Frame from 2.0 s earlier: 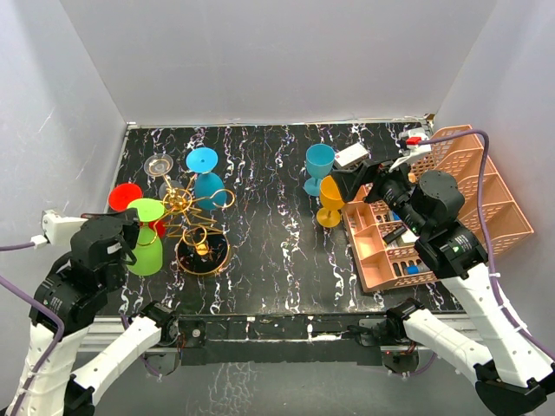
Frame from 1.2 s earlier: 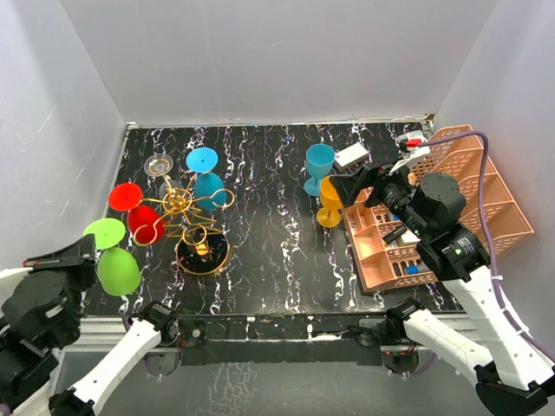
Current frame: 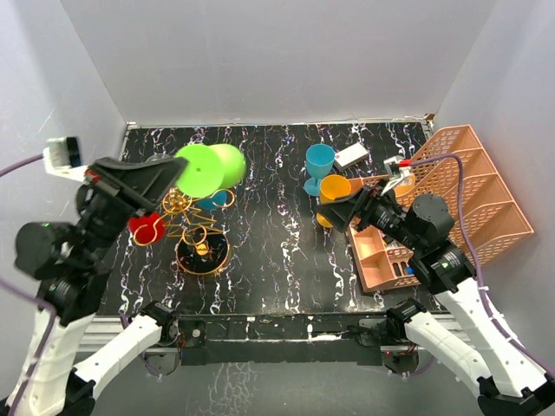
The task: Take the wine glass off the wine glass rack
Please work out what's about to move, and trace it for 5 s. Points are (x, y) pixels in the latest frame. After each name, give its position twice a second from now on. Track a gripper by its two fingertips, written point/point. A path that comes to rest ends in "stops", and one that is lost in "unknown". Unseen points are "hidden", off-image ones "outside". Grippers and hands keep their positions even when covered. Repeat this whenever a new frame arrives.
green wine glass: (212, 169) (242, 184) (251, 187) (260, 194) (279, 203) (307, 221) (327, 252) (340, 235) (338, 230) (334, 232) (333, 232)
robot's left gripper: (185, 156)/(185, 156) (204, 173)/(204, 173) (209, 173)/(208, 173) (208, 177)/(207, 177) (218, 176)/(202, 180) (192, 183)/(184, 190) (177, 187)/(183, 192) (163, 188)/(172, 196) (158, 192)/(169, 198) (141, 197)/(157, 203) (136, 196)/(164, 192)
robot's right gripper: (316, 205)/(334, 199) (301, 194)/(295, 188) (294, 192)/(274, 180) (294, 198)/(290, 196) (314, 211)/(311, 210) (321, 227)/(321, 225) (324, 253)/(326, 253) (333, 234)/(336, 233) (326, 232)/(328, 231) (323, 235)/(329, 233) (304, 220)/(335, 209)

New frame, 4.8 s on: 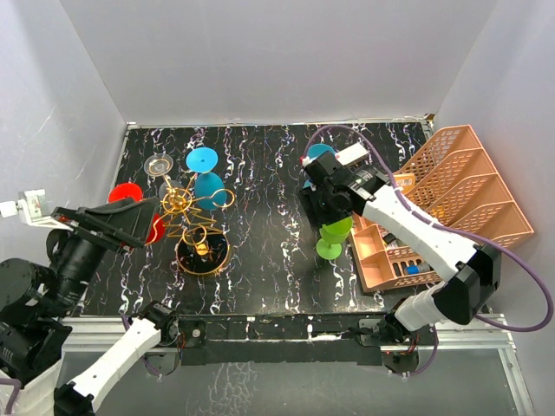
red wine glass: (139, 214) (139, 214) (139, 214) (139, 214) (139, 214) (139, 214) (139, 214) (138, 220) (132, 226) (127, 224) (129, 220)
robot's left gripper: (134, 197)/(157, 196) (155, 176)/(189, 171) (173, 133)/(207, 126) (84, 176)/(108, 146) (91, 229)/(107, 193) (108, 223)/(118, 195) (114, 214)/(121, 194) (112, 207)/(116, 197) (109, 198)/(110, 195) (110, 194)/(111, 193) (119, 187)/(119, 186)
robot's right gripper: (312, 227)/(331, 220) (310, 218)/(339, 206) (310, 223)/(338, 210) (306, 229)/(332, 213) (302, 238)/(323, 217) (308, 240)/(328, 217) stops

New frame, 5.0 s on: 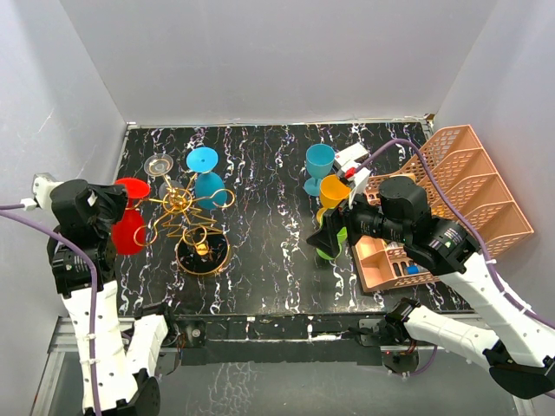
red wine glass: (129, 219) (133, 213) (136, 209) (136, 207) (137, 205) (128, 215) (85, 219) (89, 163) (167, 120) (196, 161) (204, 175)
robot's left gripper: (120, 187)/(120, 186) (131, 177)/(131, 177) (130, 177)/(130, 176) (136, 173)/(137, 172) (127, 172)/(127, 171) (110, 179)/(110, 178) (58, 207)/(58, 206) (39, 155)/(39, 154) (146, 107)/(145, 107) (160, 161)/(159, 161) (161, 170)/(161, 170)
robot's right gripper: (307, 239)/(328, 216) (309, 238)/(330, 215) (309, 238)/(330, 215) (309, 238)/(330, 215) (308, 238)/(330, 216) (306, 239)/(326, 217) (303, 240)/(323, 219) (293, 239)/(309, 219) (288, 209)/(301, 194) (261, 185)/(260, 168) (267, 176)/(239, 159)

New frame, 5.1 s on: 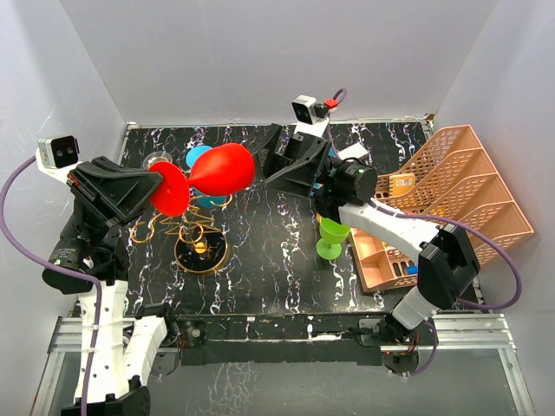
red wine glass: (205, 176) (218, 186) (253, 197) (280, 222) (292, 228) (292, 180) stops
robot's left gripper: (161, 170)/(161, 171) (160, 175)/(160, 176) (176, 163)/(163, 168) (155, 161)/(162, 165) (149, 165)/(162, 165) (142, 172)/(159, 173) (135, 177)/(158, 178) (134, 178)/(157, 178) (135, 179)/(159, 177) (135, 174)/(162, 161) (131, 159)/(165, 147)
robot's right gripper: (263, 182)/(234, 167) (253, 191)/(250, 189) (295, 184)/(294, 182) (284, 220)/(285, 219) (290, 243)/(292, 242) (281, 188)/(283, 187) (282, 185)/(283, 184) (268, 178)/(288, 168) (279, 175)/(309, 166) (311, 191)/(336, 173) (322, 202)/(349, 182)

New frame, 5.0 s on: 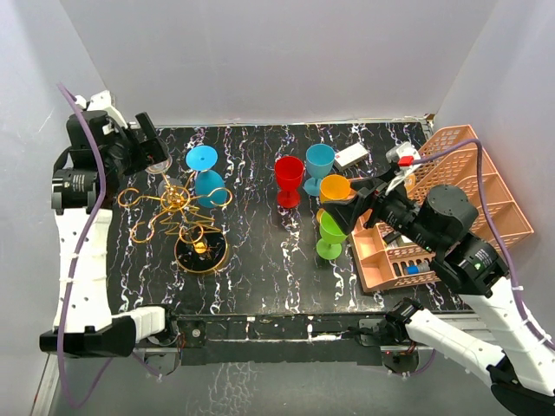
clear wine glass: (164, 177) (164, 177) (164, 177) (164, 177) (164, 178) (159, 182) (154, 182) (156, 177) (160, 175) (168, 177) (171, 166)
robot's left gripper: (132, 159)/(165, 147) (129, 166)/(156, 154) (137, 166)/(154, 156) (145, 168)/(158, 160) (148, 164)/(154, 160) (147, 159)/(149, 157) (146, 158)/(148, 156) (149, 149)/(149, 147) (150, 148)/(150, 147) (157, 157)/(158, 156) (165, 149)/(165, 148)

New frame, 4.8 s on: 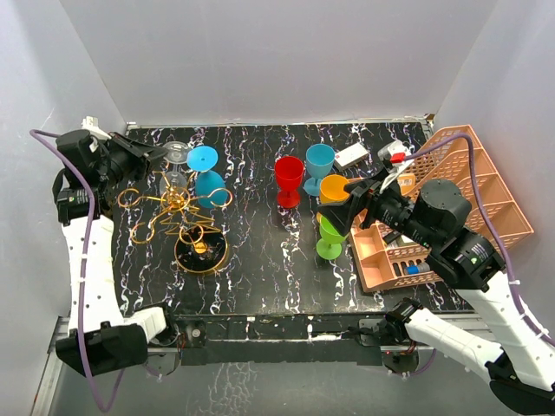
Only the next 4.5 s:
clear wine glass: (175, 172) (164, 154) (174, 132) (203, 107) (237, 111) (244, 147) (243, 159) (245, 161) (260, 165) (298, 148)
robot's left gripper: (165, 151)/(165, 150) (158, 134)/(159, 133) (140, 91)/(140, 90) (142, 53)/(141, 53) (211, 89)/(211, 88) (209, 131)/(208, 131) (202, 140)/(201, 140) (197, 145)/(196, 145) (192, 147)/(185, 147) (208, 159)/(184, 162)
robot's right gripper: (318, 206)/(344, 186) (319, 206)/(345, 186) (318, 205)/(343, 187) (299, 191)/(327, 179) (298, 169)/(321, 164) (303, 168)/(307, 166) (288, 169)/(274, 167) (281, 172)/(272, 171) (285, 168)/(281, 167) (331, 146)/(329, 146)

